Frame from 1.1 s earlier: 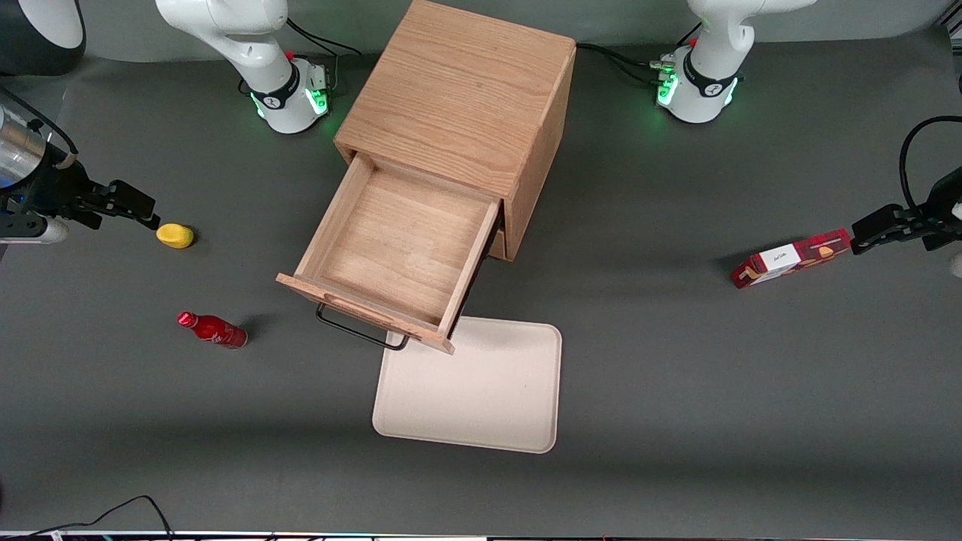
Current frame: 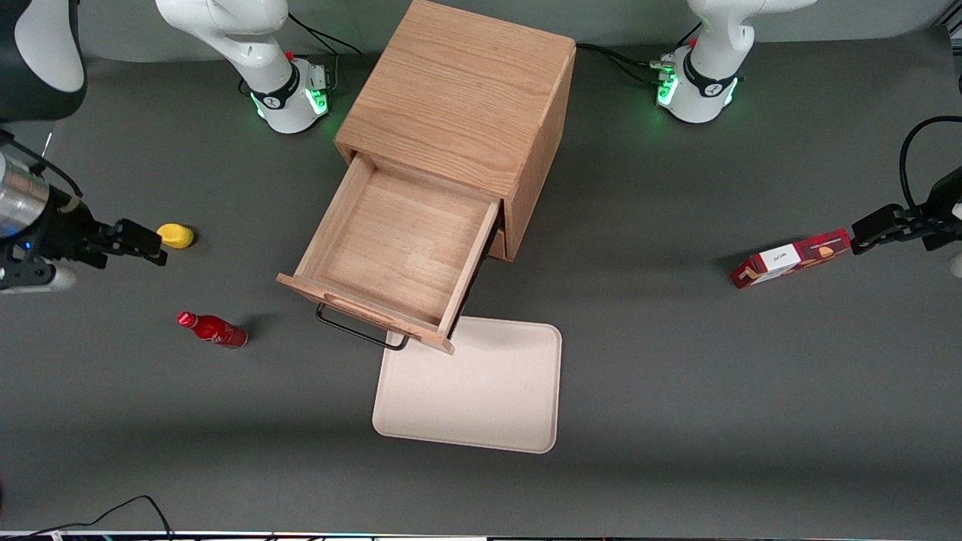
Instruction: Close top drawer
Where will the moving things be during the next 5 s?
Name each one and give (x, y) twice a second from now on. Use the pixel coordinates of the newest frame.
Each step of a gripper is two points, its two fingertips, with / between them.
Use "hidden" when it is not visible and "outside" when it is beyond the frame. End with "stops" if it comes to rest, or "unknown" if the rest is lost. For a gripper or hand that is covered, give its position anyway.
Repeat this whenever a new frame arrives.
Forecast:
wooden top drawer: (397, 251) (397, 251) (397, 251) (397, 251) (397, 251) (397, 251) (397, 251) (398, 249) (401, 242) (404, 235) (413, 219)
gripper: (108, 263)/(163, 261) (137, 315)/(192, 304) (193, 357)/(242, 330) (261, 362)/(295, 323) (299, 358)/(327, 318) (318, 362)/(345, 323) (329, 366)/(355, 327) (333, 368)/(360, 329) (335, 368)/(361, 329) (342, 357)/(367, 317) (350, 338)/(376, 297)

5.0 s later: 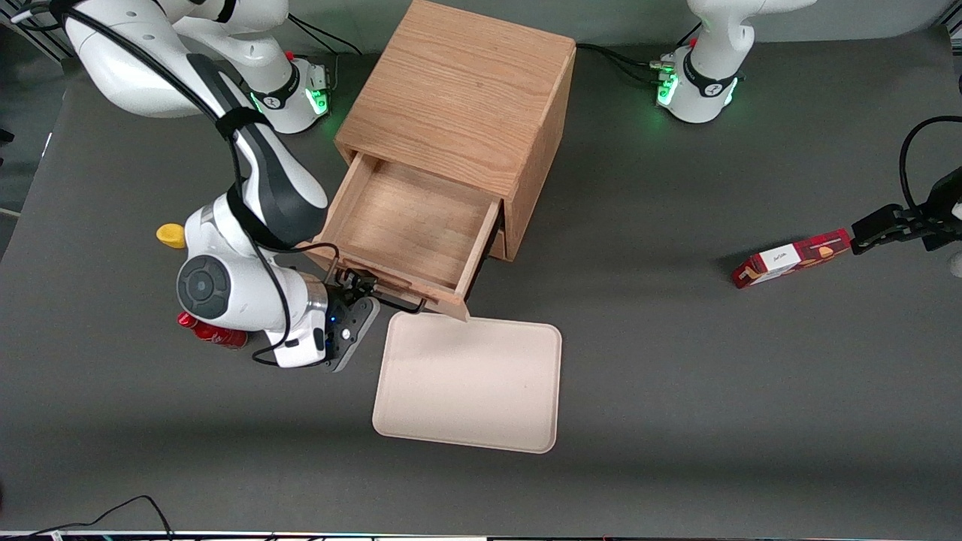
wooden top drawer: (413, 218) (425, 190) (437, 164) (449, 137) stops
gripper: (351, 336)/(377, 296) (365, 306)/(390, 266) (382, 279)/(407, 240) (401, 251)/(423, 211) (403, 246)/(426, 207) (403, 245)/(426, 206) (403, 244)/(426, 205) (403, 238)/(426, 197) (382, 231)/(409, 188) (275, 260)/(315, 223) (143, 263)/(199, 250)

